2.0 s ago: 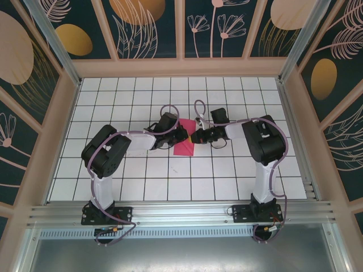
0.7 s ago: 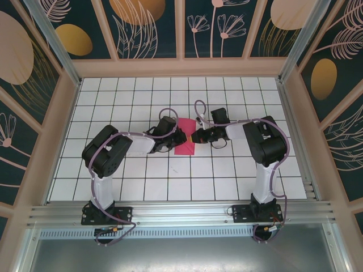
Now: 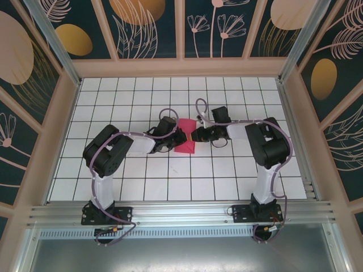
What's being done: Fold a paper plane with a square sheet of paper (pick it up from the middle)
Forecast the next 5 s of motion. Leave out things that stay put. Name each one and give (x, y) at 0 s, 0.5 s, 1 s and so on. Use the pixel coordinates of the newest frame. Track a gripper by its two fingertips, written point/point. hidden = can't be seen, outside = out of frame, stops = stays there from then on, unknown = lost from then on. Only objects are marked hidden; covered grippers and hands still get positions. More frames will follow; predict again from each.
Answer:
robot's right gripper: (190, 138)/(192, 138) (192, 142)/(193, 142) (189, 148)/(189, 148) stops

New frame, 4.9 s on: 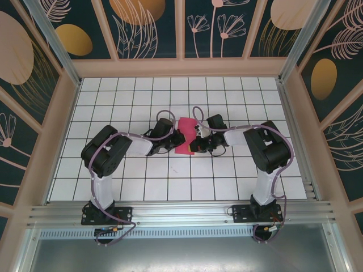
robot's left gripper: (184, 139)/(184, 139) (179, 135)/(179, 135) (173, 128)/(174, 128) (187, 139)/(188, 138) (186, 138)/(187, 138) (187, 138)/(187, 138) (187, 138)/(187, 138) (182, 129)/(186, 128) (180, 129)/(181, 128) (179, 131)/(180, 131) (185, 134)/(186, 134)
robot's right gripper: (189, 150)/(190, 150) (190, 150)/(190, 150) (189, 150)/(190, 150) (189, 150)/(190, 150) (190, 150)/(190, 150) (192, 153)/(192, 153) (196, 155)/(196, 155) (198, 137)/(202, 138) (193, 136)/(195, 136) (188, 140)/(189, 140) (189, 142)/(190, 142)

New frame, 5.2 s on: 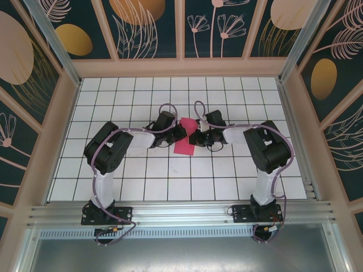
red sheet of paper: (186, 137) (185, 137) (185, 137) (185, 137) (185, 137) (185, 137) (185, 137) (184, 137) (183, 135) (181, 133) (179, 132)
robot's left gripper: (185, 134)/(186, 134) (184, 135)/(185, 135) (183, 135)/(184, 135) (183, 136)/(184, 135) (183, 138)/(183, 138) (182, 138)/(183, 138) (182, 138)/(183, 138) (183, 138)/(183, 138) (180, 136)/(180, 136) (173, 131)/(173, 131) (174, 132)/(174, 132)
robot's right gripper: (189, 142)/(190, 142) (185, 144)/(187, 144) (186, 148)/(187, 148) (186, 147)/(188, 148) (186, 148)/(188, 148) (189, 151)/(190, 151) (195, 156)/(196, 156) (188, 151)/(189, 151) (189, 151)/(190, 152) (189, 151)/(190, 151) (181, 140)/(182, 140)

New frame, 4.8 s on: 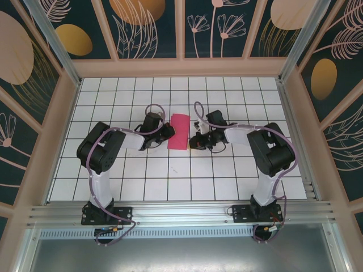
robot's left gripper: (173, 132)/(174, 132) (173, 131)/(174, 131) (169, 128)/(170, 127) (170, 121)/(171, 120) (176, 134)/(178, 133) (176, 135)/(178, 134) (177, 136)/(178, 136) (177, 136)/(178, 136) (177, 136)/(178, 136) (177, 136)/(177, 136) (173, 133)/(175, 132)
robot's right gripper: (188, 147)/(189, 147) (182, 144)/(182, 144) (182, 145)/(182, 145) (181, 140)/(186, 141) (186, 132)/(193, 134) (185, 133)/(191, 135) (183, 131)/(188, 133) (183, 127)/(189, 129) (181, 129)/(186, 131) (182, 133)/(186, 134) (186, 132)/(187, 132)

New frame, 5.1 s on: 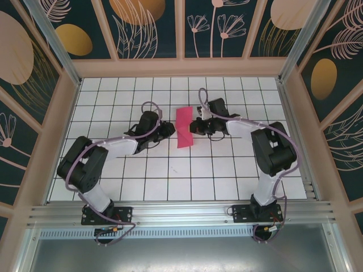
red sheet of paper: (184, 127) hidden (199, 149) (195, 150) (195, 150) (195, 150) (195, 150) (194, 150) (191, 151) (191, 149) (191, 146)
robot's left gripper: (172, 130)/(174, 129) (156, 124)/(159, 122) (143, 123)/(147, 121) (179, 137)/(183, 136) (185, 146)/(188, 145) (184, 147)/(186, 146) (185, 147)/(187, 146) (187, 144)/(190, 144) (185, 145)/(191, 145) (190, 156)/(200, 161) (192, 157)/(202, 163)
robot's right gripper: (189, 130)/(189, 130) (218, 131)/(219, 131) (186, 157)/(193, 153) (213, 130)/(225, 133) (205, 148)/(213, 150) (203, 150)/(211, 152) (202, 149)/(209, 152) (204, 153)/(206, 154) (201, 154)/(201, 154) (200, 151)/(200, 151) (200, 151)/(200, 151)

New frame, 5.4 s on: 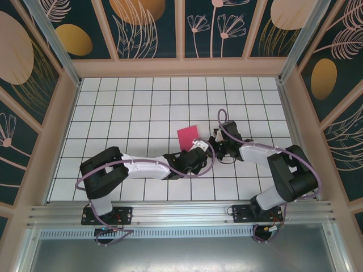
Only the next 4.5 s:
robot's left gripper: (196, 156)/(198, 157) (194, 157)/(194, 158) (193, 152)/(193, 152) (192, 154)/(193, 154) (190, 150)/(190, 150) (188, 148)/(189, 148) (188, 149)/(188, 149) (187, 151)/(187, 151) stops
robot's right gripper: (200, 150)/(200, 151) (201, 142)/(206, 146) (204, 136)/(206, 137) (191, 131)/(192, 131) (190, 135)/(191, 136) (190, 135)/(191, 136) (189, 135)/(191, 136) (191, 128)/(193, 129) (197, 143)/(197, 143) (194, 146)/(194, 146)

